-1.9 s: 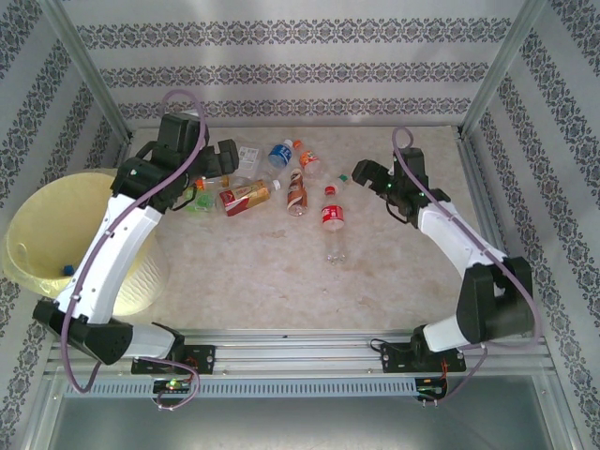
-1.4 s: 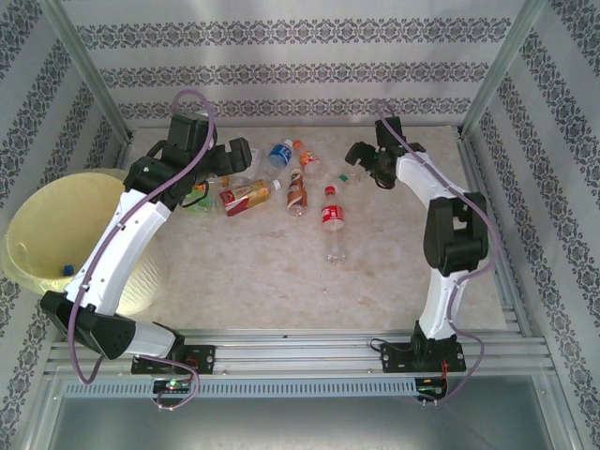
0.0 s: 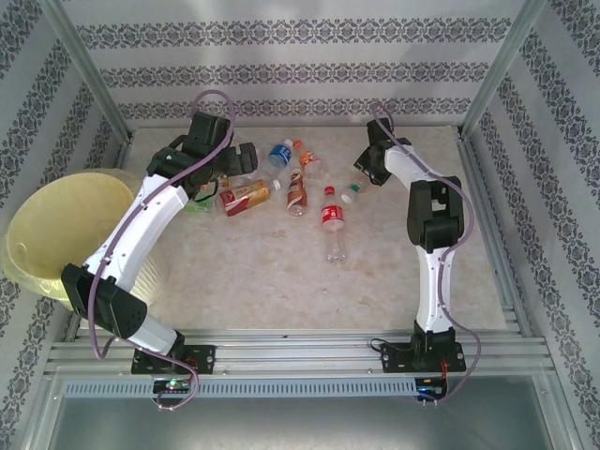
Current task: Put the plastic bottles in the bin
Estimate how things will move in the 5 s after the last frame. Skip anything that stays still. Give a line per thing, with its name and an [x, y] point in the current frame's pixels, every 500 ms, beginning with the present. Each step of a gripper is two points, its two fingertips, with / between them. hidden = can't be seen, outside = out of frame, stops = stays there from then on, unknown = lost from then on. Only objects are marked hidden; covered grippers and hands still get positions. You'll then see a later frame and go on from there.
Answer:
clear bottle with dark green label: [357, 186] [364, 186] [361, 196] [347, 205] [340, 204] [336, 201] [333, 197] [314, 187] [282, 175] [213, 161] [129, 156]
robot's left gripper: [211, 163]/[248, 158] [232, 164]/[266, 159] [283, 174]/[311, 177] [325, 197]/[348, 208] [336, 192]/[357, 202] [345, 196]/[358, 202] [339, 193]/[352, 199] [316, 181]/[332, 186] [280, 171]/[300, 176] [217, 155]/[241, 158] [117, 163]/[144, 158]
robot's right gripper: [364, 167]/[376, 177] [374, 161]/[385, 172] [377, 171]/[386, 182] [357, 180]/[366, 192] [352, 178]/[360, 190] [349, 178]/[356, 190] [349, 166]/[363, 189] [362, 160]/[380, 177] [344, 170]/[367, 178] [327, 167]/[353, 169] [322, 160]/[348, 160]

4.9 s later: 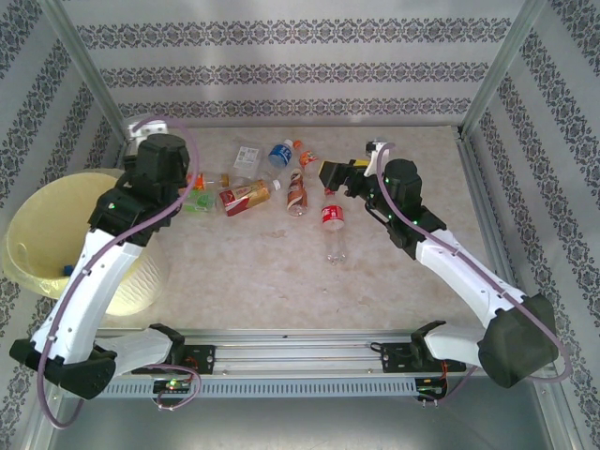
clear bottle with dark green label: [150, 150] [45, 180] [25, 225] hidden hidden [79, 268] stops
robot's left gripper: [141, 157]/[168, 155] [48, 198]/[75, 185] [36, 240]/[60, 222] [34, 250]/[71, 217] [70, 228]/[105, 196] [157, 169]/[198, 153] [217, 161]/[253, 149] [206, 187]/[234, 168] [181, 208]/[203, 184] [182, 215]/[200, 190] [190, 215]/[206, 193]
robot's right gripper: [323, 163]/[349, 163] [321, 158]/[348, 158] [321, 158]/[348, 157] [325, 155]/[353, 156] [330, 157]/[358, 160] [343, 162]/[371, 167] [367, 170]/[396, 176] [374, 178]/[404, 185] [373, 180]/[403, 188] stops

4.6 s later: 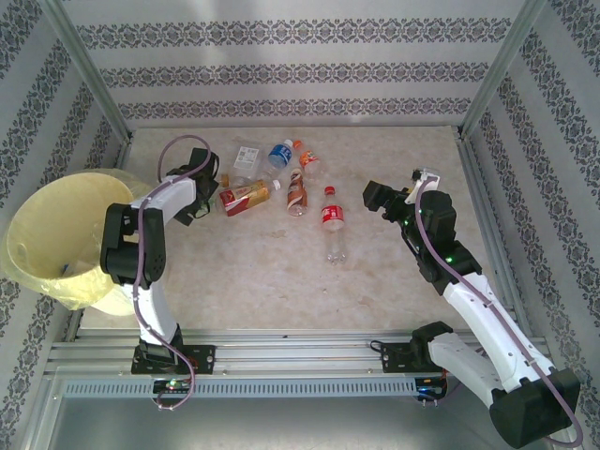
bottle with lime green label: [194, 201] [193, 203] hidden hidden hidden hidden [185, 116] [172, 112] hidden hidden hidden
robot's left gripper: [184, 215]/[202, 190] [191, 217]/[205, 195] [189, 218]/[199, 203] [181, 219]/[191, 206] [190, 203]/[204, 193] [201, 176]/[216, 168] [201, 147]/[218, 141] [149, 134]/[170, 126] [87, 158]/[110, 145] [64, 213]/[83, 193] [70, 217]/[93, 184]
robot's right gripper: [372, 183]/[402, 190] [372, 184]/[402, 192] [369, 186]/[399, 193] [366, 184]/[395, 190] [348, 186]/[378, 179] [324, 199]/[353, 183] [309, 197]/[336, 179] [307, 196]/[335, 178] stops

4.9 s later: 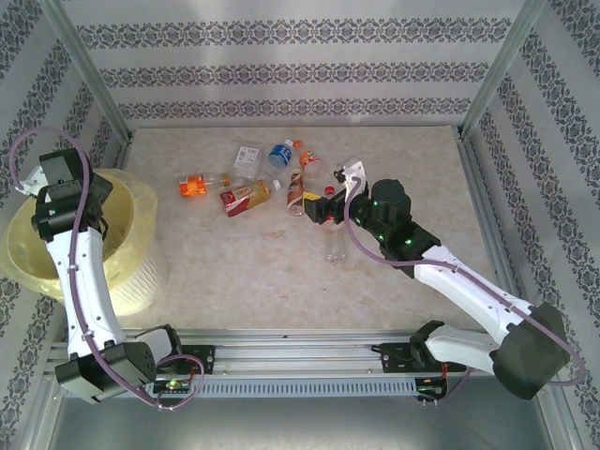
cola bottle with red cap: [333, 225] [333, 225] [333, 225] [333, 225] [333, 225] [333, 225] [337, 222] [339, 207] [333, 185] [312, 168] [299, 164]
robot's left gripper: [67, 219]/[90, 187] [80, 208]/[103, 173] [98, 186]/[123, 155] [170, 149]/[203, 134] [226, 150]/[259, 142] [227, 150]/[261, 142] [226, 150]/[260, 142] [234, 151]/[266, 143] [258, 159]/[286, 155] [287, 157]/[308, 156] [304, 159]/[319, 158]
robot's right gripper: [305, 193]/[333, 175] [318, 183]/[350, 170] [336, 187]/[369, 186] [337, 214]/[368, 216] [327, 237]/[357, 237] [327, 255]/[352, 253] [333, 257]/[353, 255] [335, 241]/[355, 240] [324, 222]/[343, 220] [300, 206]/[316, 202] [290, 205]/[306, 201]

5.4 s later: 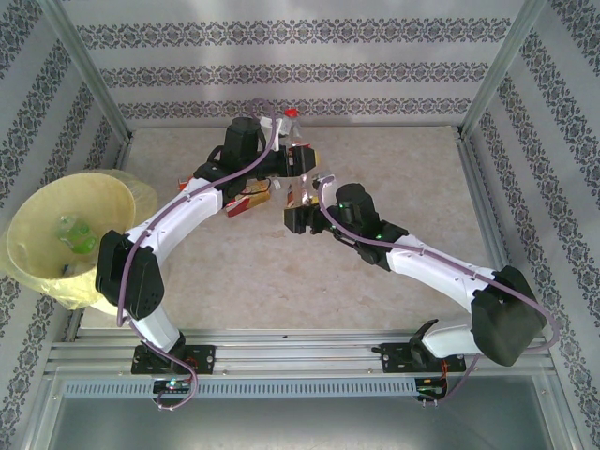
cola bottle with red cap: [298, 164] [292, 157] [278, 152] [240, 153] [174, 147] [94, 157] [80, 183] [88, 215] hidden [93, 228] [93, 228]
robot's left gripper: [304, 158]/[318, 158] [296, 152]/[311, 151] [277, 141]/[294, 140] [235, 141]/[256, 140] [165, 134]/[193, 130] [67, 141]/[99, 129] [51, 179]/[79, 164] [69, 203]/[108, 180] [90, 194]/[129, 172] [145, 158]/[188, 150] [220, 149]/[258, 159]
robot's right gripper: [285, 211]/[307, 202] [286, 215]/[312, 201] [292, 219]/[317, 200] [291, 214]/[317, 195] [289, 209]/[315, 191] [287, 207]/[313, 189] [286, 206]/[312, 188] [285, 204]/[311, 186] [291, 196]/[320, 182] [304, 192]/[334, 182] [325, 188]/[358, 183]

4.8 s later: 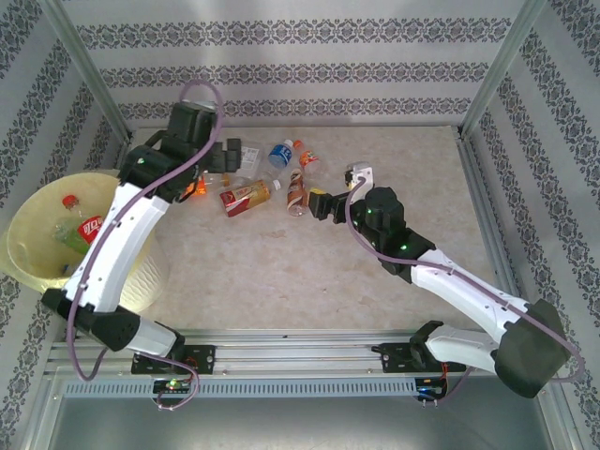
bottle with red and gold label: [248, 197] [248, 197] [249, 198] [250, 200] [248, 197] [241, 167] [195, 131] [112, 127] [53, 185] [17, 219] hidden
robot's left gripper: [188, 147]/[231, 150] [245, 166]/[274, 183] [237, 182]/[260, 202] [243, 194]/[258, 209] [240, 196]/[254, 208] [232, 164]/[250, 173] [181, 134]/[206, 138] [104, 134]/[134, 130] [22, 192]/[50, 179] [11, 239]/[39, 223] [5, 246]/[42, 220]
robot's right gripper: [314, 189]/[345, 181] [336, 192]/[369, 190] [350, 194]/[383, 194] [350, 194]/[383, 195] [348, 195]/[381, 196] [344, 195]/[377, 196] [340, 194]/[372, 194] [334, 191]/[365, 191] [325, 185]/[355, 184] stops

